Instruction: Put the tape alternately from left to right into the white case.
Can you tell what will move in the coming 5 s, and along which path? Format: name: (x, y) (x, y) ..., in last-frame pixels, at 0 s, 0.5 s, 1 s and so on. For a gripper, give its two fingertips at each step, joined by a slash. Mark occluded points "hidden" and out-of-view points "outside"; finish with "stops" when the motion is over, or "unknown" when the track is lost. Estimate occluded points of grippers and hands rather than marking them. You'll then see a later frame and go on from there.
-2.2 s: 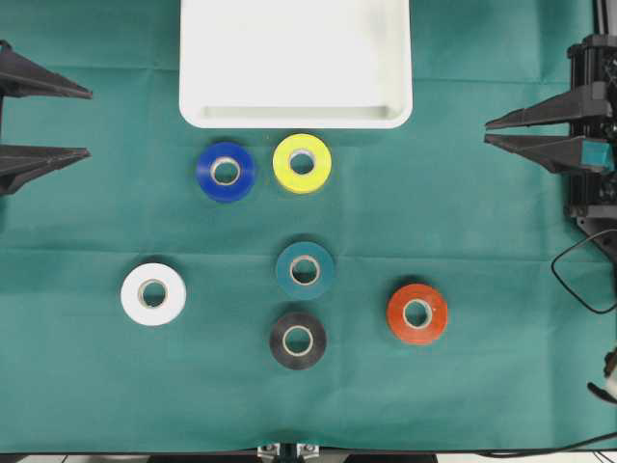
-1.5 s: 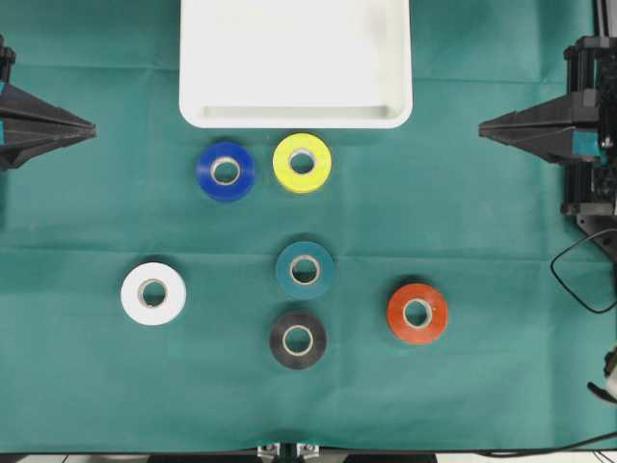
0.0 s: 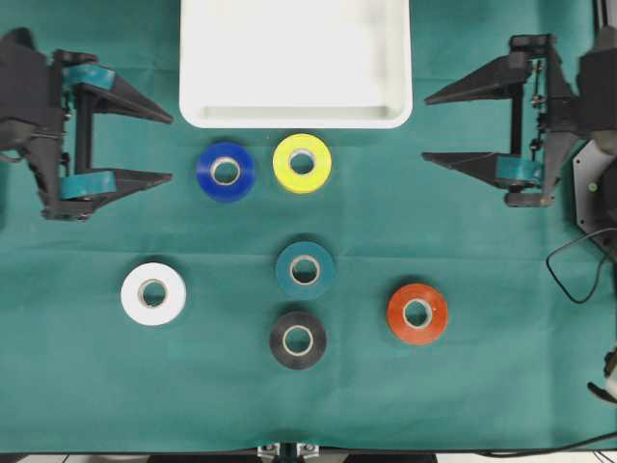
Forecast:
robot's left gripper: (170, 120)/(168, 178) (204, 135)/(203, 187) (210, 135)/(211, 186) (210, 135)/(211, 186) (210, 135)/(211, 186) (210, 135)/(211, 186) (209, 136)/(209, 187) stops
robot's right gripper: (428, 164)/(430, 95) (400, 172)/(403, 109) (377, 177)/(381, 116) (376, 177)/(380, 117) (366, 189)/(369, 130) (346, 206)/(348, 149) (324, 235)/(323, 179) (312, 261)/(309, 206) (303, 270)/(299, 215) (302, 277)/(298, 224) (301, 270)/(298, 218)

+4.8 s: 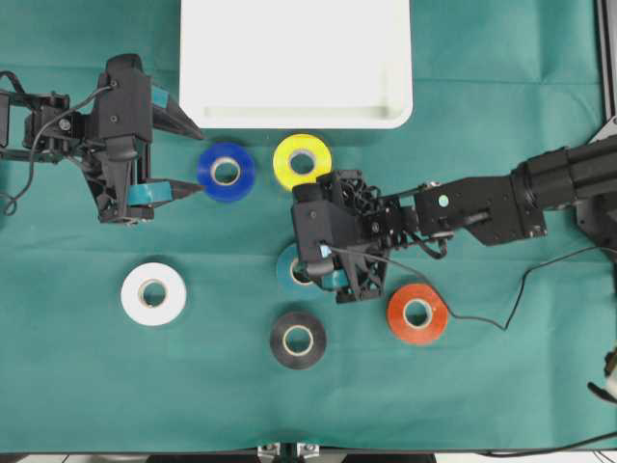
teal tape roll: (305, 270) (305, 266) (302, 257) (289, 225) (275, 194) (262, 145) (249, 72) (244, 28) (248, 21) (252, 14) (253, 13)
robot's right gripper: (302, 275)/(298, 223) (298, 267)/(296, 219) (294, 252)/(293, 234) (285, 248)/(284, 229) (261, 198)/(260, 178) (251, 105)/(254, 84) (238, 31)/(243, 11) (236, 14)/outside (236, 17)/outside (233, 26)/outside (242, 37)/outside

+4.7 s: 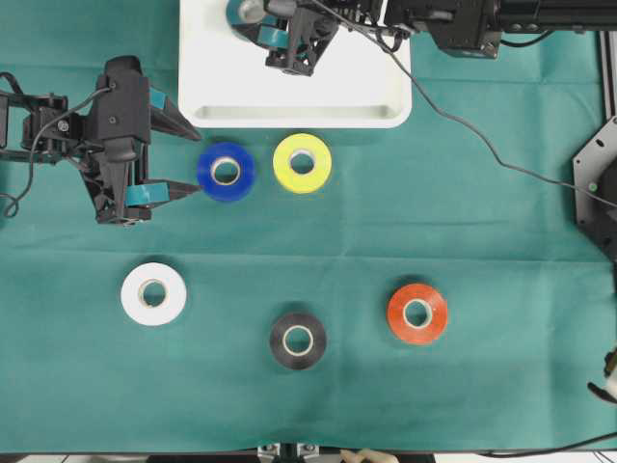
robot's left gripper: (202, 139)/(202, 189) (201, 139)/(202, 189) (201, 139)/(202, 189) (202, 140)/(202, 189) (201, 146)/(201, 196) (222, 159)/(221, 206) (252, 163)/(252, 210) (291, 160)/(288, 206) (306, 159)/(304, 205) (306, 160)/(304, 205) (314, 166)/(312, 208)
robot's right gripper: (233, 26)/outside (249, 58)/(261, 5) (275, 141)/(277, 86) (300, 193)/(295, 139) (301, 198)/(296, 144) (302, 202)/(297, 148) (306, 204)/(300, 151) (320, 205)/(314, 151) (328, 206)/(322, 152) stops

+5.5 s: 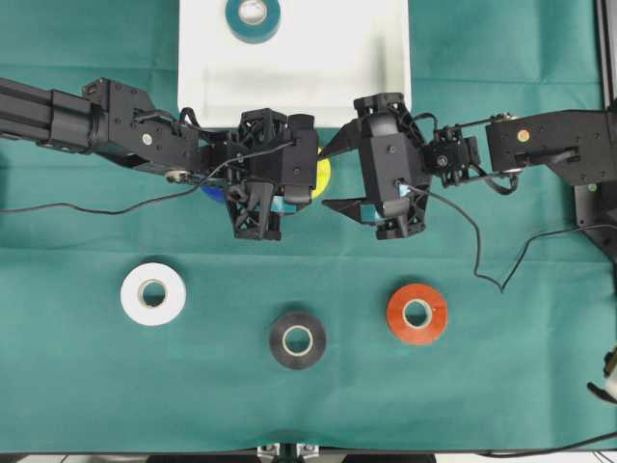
yellow tape roll: (302, 171) (294, 172) (290, 161) (287, 130) (294, 69) (304, 21) (308, 13) (318, 35) (318, 29) stops
robot's left gripper: (308, 187)/(308, 193) (305, 189)/(304, 195) (295, 185)/(295, 190) (293, 155)/(293, 160) (301, 77)/(301, 83) (317, 39)/(317, 44) (315, 19)/(315, 24) outside/(307, 59) outside/(297, 61) (271, 52)/(266, 113) (250, 109)/(245, 169)

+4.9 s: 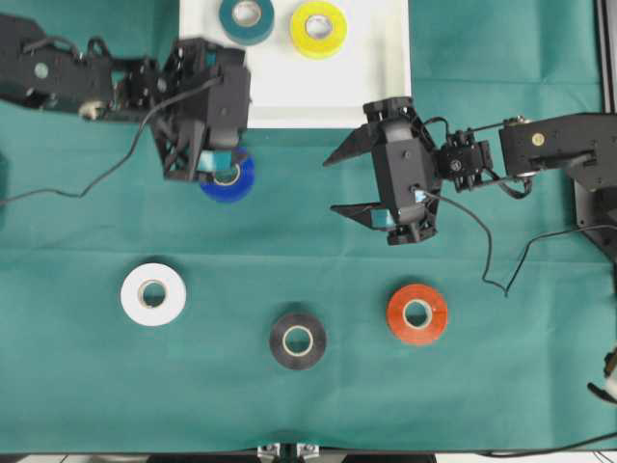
black tape roll: (298, 340) (298, 340) (298, 340) (298, 340) (298, 340) (298, 340) (298, 340) (297, 335) (298, 329) (307, 303) (318, 266)
robot's left gripper: (255, 98)/(250, 158) (239, 126)/(236, 186) (238, 127)/(235, 186) (238, 128)/(234, 187) (238, 127)/(235, 186) (236, 133)/(233, 192) (236, 137)/(232, 196) (238, 137)/(234, 196) (236, 138)/(233, 197) (236, 140)/(232, 199) (237, 144)/(232, 203)
robot's right gripper: (334, 212)/(327, 158) (337, 213)/(329, 159) (337, 215)/(330, 162) (327, 265)/(319, 212) (307, 323)/(295, 270) (293, 340)/(282, 288) (290, 335)/(283, 285) (288, 331)/(282, 293) (285, 321)/(282, 304) (302, 302)/(298, 283) (310, 257)/(308, 237)

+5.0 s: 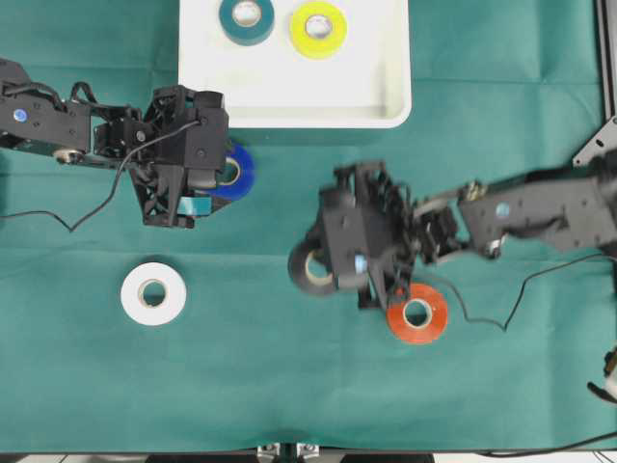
black tape roll: (318, 266) (352, 153) (372, 76) (366, 76) (360, 75) stops
robot's left gripper: (237, 144)/(232, 203) (237, 148)/(231, 206) (236, 148)/(231, 207) (236, 149)/(231, 207) (237, 148)/(231, 207) (236, 149)/(231, 207) (236, 149)/(231, 207) (236, 149)/(231, 207) (233, 158)/(229, 215) (236, 163)/(232, 218) (239, 166)/(235, 221)
robot's right gripper: (310, 257)/(308, 237) (348, 143)/(351, 125) (372, 64)/(379, 48) (369, 61)/(376, 46) (366, 66)/(378, 40) (362, 75)/(382, 31) (362, 100)/(377, 54) (368, 144)/(377, 96) (367, 145)/(376, 96) (365, 149)/(374, 101) (365, 150)/(374, 101)

